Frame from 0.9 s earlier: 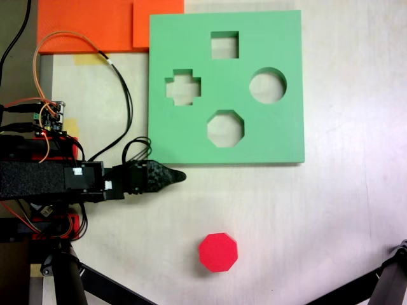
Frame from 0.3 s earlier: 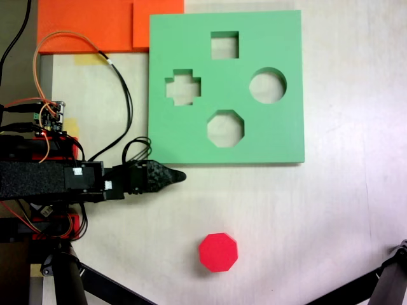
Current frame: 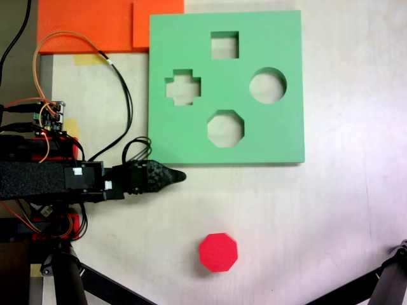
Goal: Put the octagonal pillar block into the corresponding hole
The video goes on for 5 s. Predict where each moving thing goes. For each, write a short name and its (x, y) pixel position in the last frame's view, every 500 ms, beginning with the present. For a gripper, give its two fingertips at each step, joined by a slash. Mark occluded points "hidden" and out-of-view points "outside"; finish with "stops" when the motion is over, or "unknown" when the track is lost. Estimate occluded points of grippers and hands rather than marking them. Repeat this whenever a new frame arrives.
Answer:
red octagonal block: (218, 252) (218, 252) (218, 252) (218, 252) (218, 252) (218, 252) (217, 251) (206, 248) (218, 180) (220, 131) (222, 123)
black robot gripper: (184, 175)/(185, 177) (169, 186)/(172, 218) (173, 182)/(176, 224) (201, 216)/(195, 271) (213, 228)/(208, 284) (220, 235)/(215, 287) (218, 234)/(215, 268) (207, 231)/(203, 263) (213, 165)/(211, 196) (214, 116)/(210, 147) (218, 108)/(213, 138)

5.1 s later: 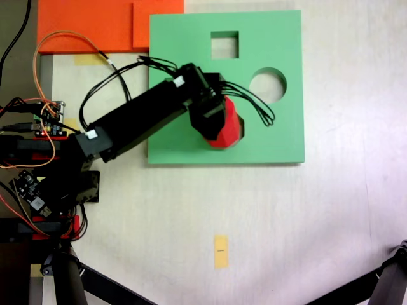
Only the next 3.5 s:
black robot gripper: (219, 108)/(214, 138) (221, 107)/(217, 137) (224, 106)/(221, 137) (226, 108)/(225, 139) (226, 105)/(226, 149) (210, 122)/(208, 173) (198, 171)/(196, 203) (207, 187)/(215, 204)

